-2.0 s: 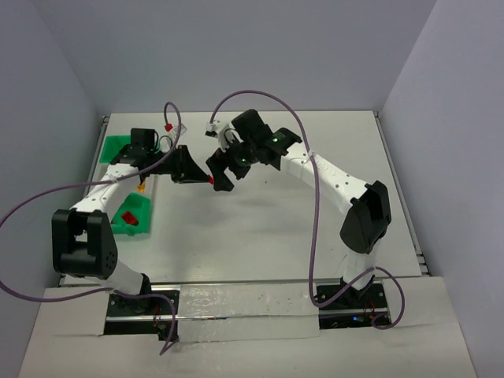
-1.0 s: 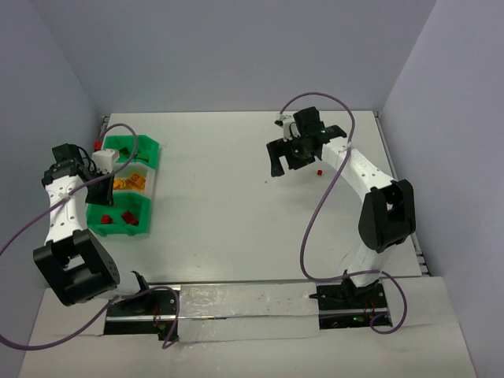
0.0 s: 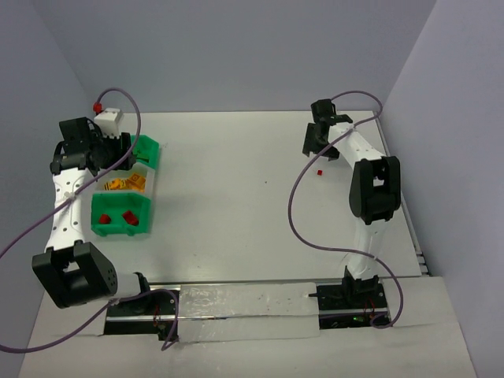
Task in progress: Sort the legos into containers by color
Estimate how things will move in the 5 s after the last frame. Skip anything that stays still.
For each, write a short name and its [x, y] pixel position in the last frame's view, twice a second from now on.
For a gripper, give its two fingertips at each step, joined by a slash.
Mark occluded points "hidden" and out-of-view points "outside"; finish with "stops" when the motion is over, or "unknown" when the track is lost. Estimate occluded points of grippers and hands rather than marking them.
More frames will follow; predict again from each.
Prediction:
tiny red lego brick: [320, 172] [320, 172] [320, 172] [320, 172] [319, 172] [318, 172] [289, 165] [250, 156] [233, 163] [228, 169] [228, 172]
robot's left gripper: [119, 157]/[135, 159] [122, 156]/[137, 157] [122, 155]/[138, 156] [123, 155]/[139, 156] [124, 155]/[140, 155] [123, 155]/[142, 155] [148, 158]/[166, 161] [193, 160]/[203, 165] [209, 159]/[216, 166] [223, 163]/[228, 171] [225, 163]/[230, 170]
robot's right gripper: [310, 156]/[329, 159] [314, 165]/[329, 169] [316, 169]/[328, 173] [316, 170]/[326, 173] [316, 172]/[325, 174] [319, 173]/[323, 174] [290, 162]/[293, 164] [235, 153]/[235, 155] [227, 160]/[228, 163] [225, 168]/[226, 172] [225, 170]/[226, 174]

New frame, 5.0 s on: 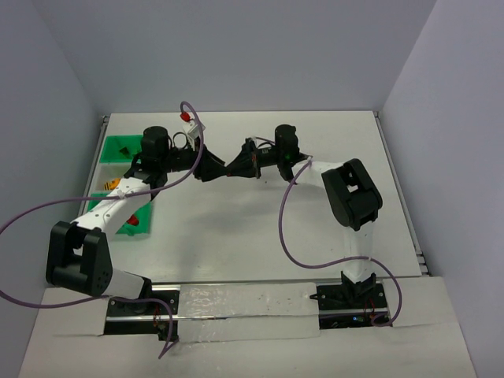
tiny red lego brick: [228, 172] hidden hidden hidden [226, 178] hidden [178, 183] [178, 183] [178, 183] [178, 183] [180, 186]
robot's left gripper: [225, 163]/[230, 170] [225, 164]/[231, 171] [226, 165]/[231, 171] [229, 169]/[231, 170] [227, 172]/[227, 172] [205, 181]/[212, 187] [184, 175]/[195, 179] [174, 180]/[185, 180] [176, 184]/[183, 184] [176, 182]/[182, 182] [180, 185]/[182, 185]
robot's right gripper: [225, 170]/[226, 174] [224, 171]/[225, 175] [224, 171]/[225, 174] [224, 170]/[225, 175] [227, 161]/[230, 181] [243, 154]/[249, 174] [266, 156]/[281, 170] stops

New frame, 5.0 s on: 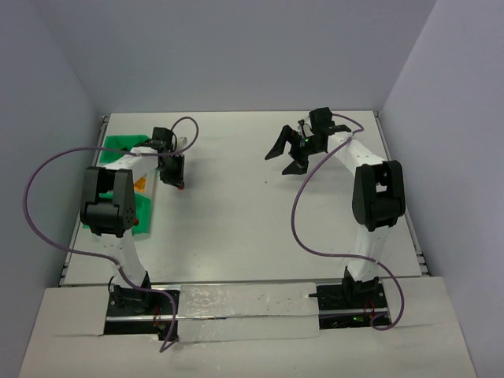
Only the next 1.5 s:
tiny red lego brick: [180, 187] hidden hidden [136, 210]
robot's left gripper: [181, 186]/[183, 186] [136, 172]/[138, 173] [121, 205]/[123, 204] [109, 206]/[131, 204]
robot's right gripper: [266, 159]/[282, 172] [272, 156]/[291, 166] [282, 159]/[304, 162] [289, 165]/[313, 167]

